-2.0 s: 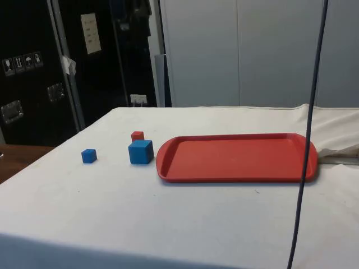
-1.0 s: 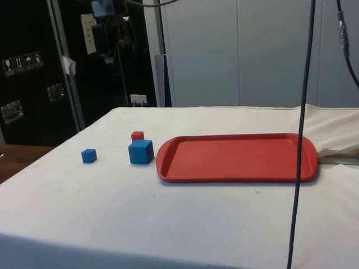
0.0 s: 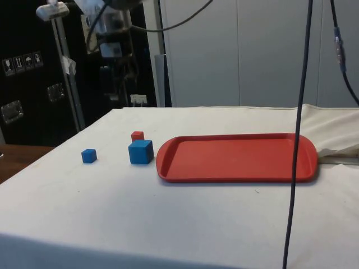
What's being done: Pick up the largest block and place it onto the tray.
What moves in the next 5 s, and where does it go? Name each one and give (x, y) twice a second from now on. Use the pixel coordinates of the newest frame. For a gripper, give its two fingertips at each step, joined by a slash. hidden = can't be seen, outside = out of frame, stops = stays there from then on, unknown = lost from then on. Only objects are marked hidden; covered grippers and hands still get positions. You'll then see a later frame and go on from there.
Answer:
large blue cube: (141, 152) (141, 152) (141, 152) (141, 152) (141, 152) (141, 152) (141, 152) (139, 148) (136, 141) (133, 134) (131, 120)
black robot gripper: (117, 108)/(132, 92) (121, 120)/(136, 105) (125, 131)/(139, 116) (129, 141)/(143, 126) (131, 150)/(144, 134) (133, 155)/(145, 139) (135, 157)/(147, 142) (135, 154)/(146, 140) (133, 148)/(142, 136) (131, 141)/(139, 131) (128, 128)/(136, 118)

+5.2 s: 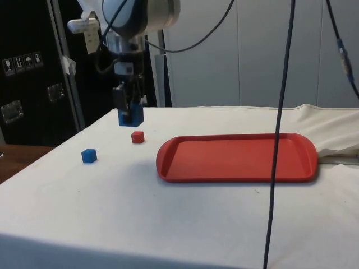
large blue cube: (131, 114) (139, 105) (149, 98) (160, 96) (174, 99) (188, 110) (201, 124) (211, 136) (215, 148) stops
black robot gripper: (127, 122)/(136, 112) (136, 112)/(144, 103) (147, 105)/(153, 96) (159, 104)/(163, 94) (174, 107)/(176, 97) (188, 118)/(189, 107) (202, 132)/(201, 120) (212, 143)/(211, 130) (216, 149)/(215, 138) (216, 149)/(214, 135) (204, 135)/(204, 121)

